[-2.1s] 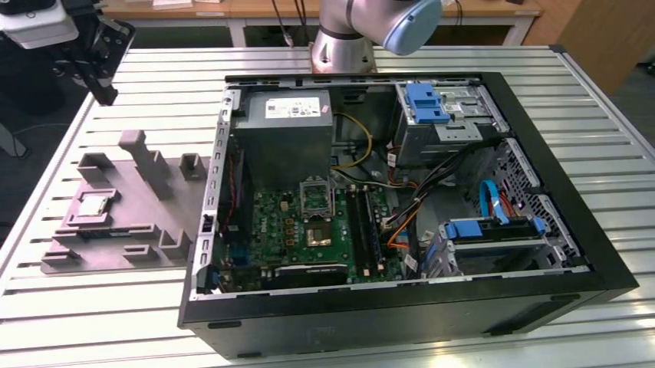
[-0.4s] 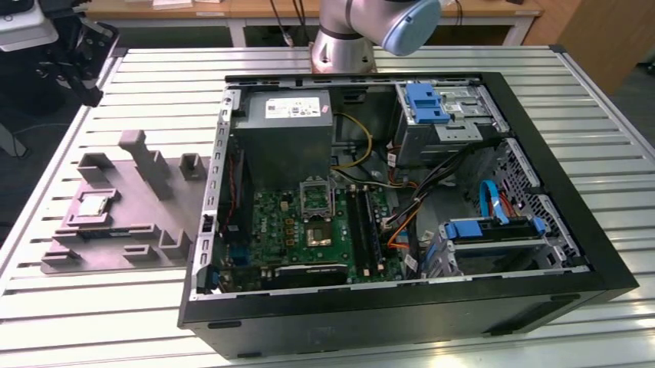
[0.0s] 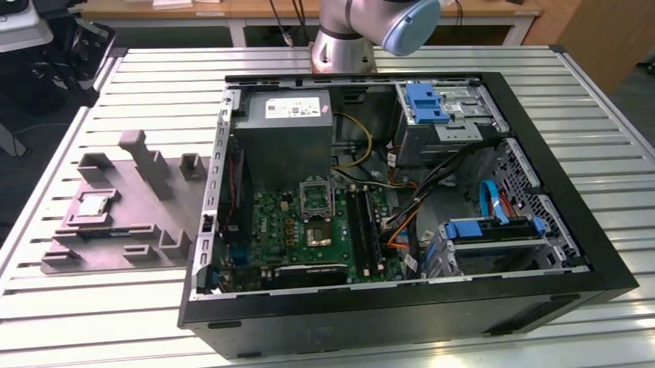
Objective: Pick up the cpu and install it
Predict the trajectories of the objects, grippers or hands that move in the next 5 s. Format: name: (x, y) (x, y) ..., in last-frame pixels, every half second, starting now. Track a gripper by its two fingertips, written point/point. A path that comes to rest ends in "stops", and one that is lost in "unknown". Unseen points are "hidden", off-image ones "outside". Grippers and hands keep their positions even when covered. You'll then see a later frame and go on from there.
gripper: (95, 112)/(94, 112) (90, 112)/(90, 112) (86, 113)/(85, 113) (82, 113)/(81, 113) (77, 114)/(77, 114) (71, 114)/(71, 114) (63, 115)/(62, 115) (52, 116)/(52, 116) (41, 118)/(40, 118) (28, 119)/(27, 119) (23, 119)/(22, 119)

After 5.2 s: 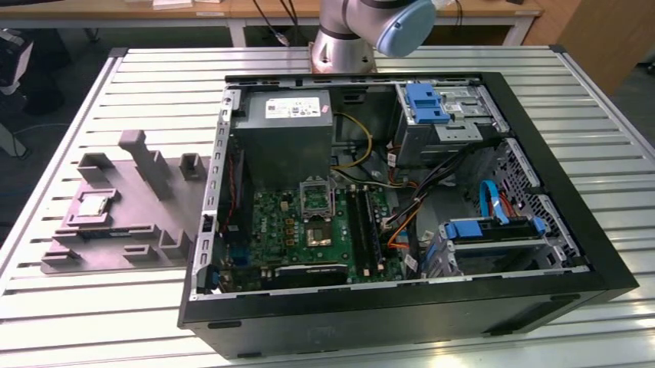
gripper: (23, 119)/(23, 119) (23, 119)/(23, 119) (23, 119)/(22, 119) (31, 120)/(15, 119) (40, 119)/(3, 118) stops

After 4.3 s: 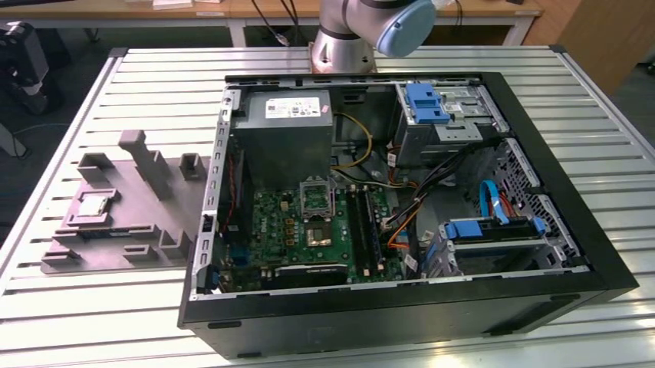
gripper: (44, 119)/outside (44, 120)/outside (45, 121)/(0, 122) (46, 121)/(1, 122) (46, 122)/(2, 123) (47, 123)/(3, 124) (48, 124)/(4, 125) (50, 130)/(7, 131) stops

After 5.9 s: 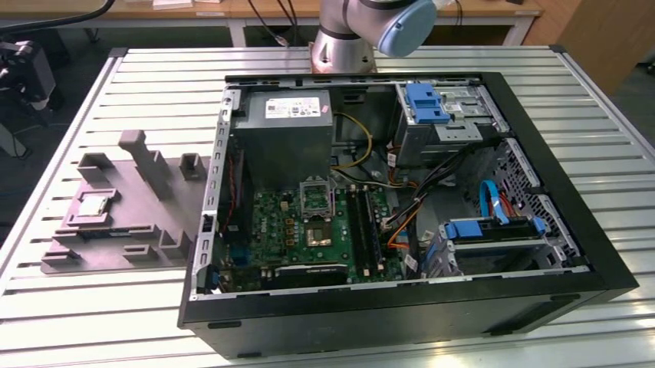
gripper: (51, 132)/(7, 133) (52, 134)/(9, 135) (56, 138)/(13, 139) (57, 139)/(14, 140) (57, 139)/(15, 141) (58, 140)/(16, 142) (59, 141)/(16, 143) (60, 142)/(17, 144) (61, 144)/(19, 146) (63, 146)/(21, 148) (64, 148)/(23, 150)

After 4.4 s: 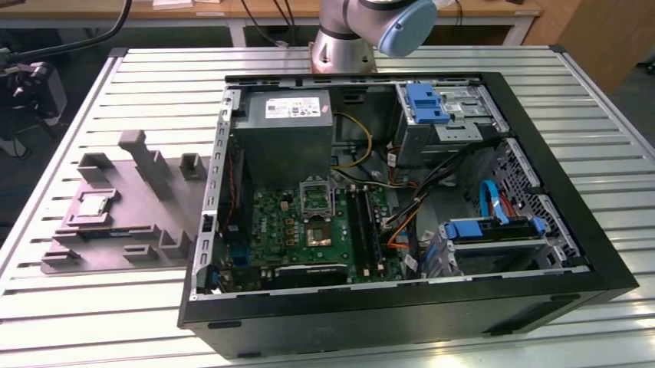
gripper: (62, 146)/(20, 147) (64, 148)/(22, 149) (66, 150)/(24, 152) (68, 154)/(27, 156) (71, 157)/(30, 159) (71, 157)/(30, 160) (71, 157)/(30, 160) (73, 157)/(27, 159) (73, 157)/(27, 159) (76, 158)/(25, 161) (79, 164)/(28, 167)

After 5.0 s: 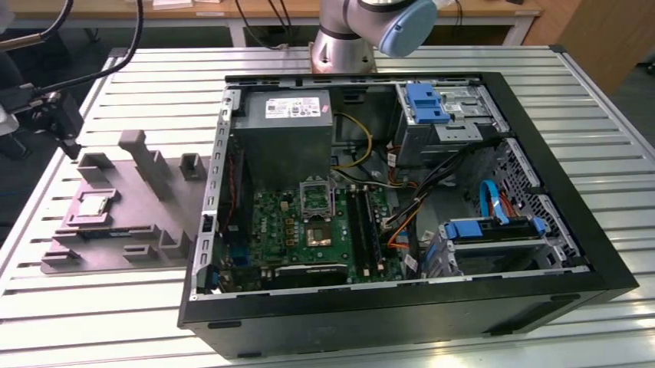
gripper: (79, 164)/(28, 167) (82, 169)/(32, 173) (86, 174)/(37, 177) (89, 179)/(41, 182) (93, 183)/(45, 185) (93, 183)/(46, 186) (94, 183)/(46, 186) (94, 184)/(46, 186) (96, 189)/(49, 191) (101, 191)/(54, 194) (104, 193)/(59, 196)

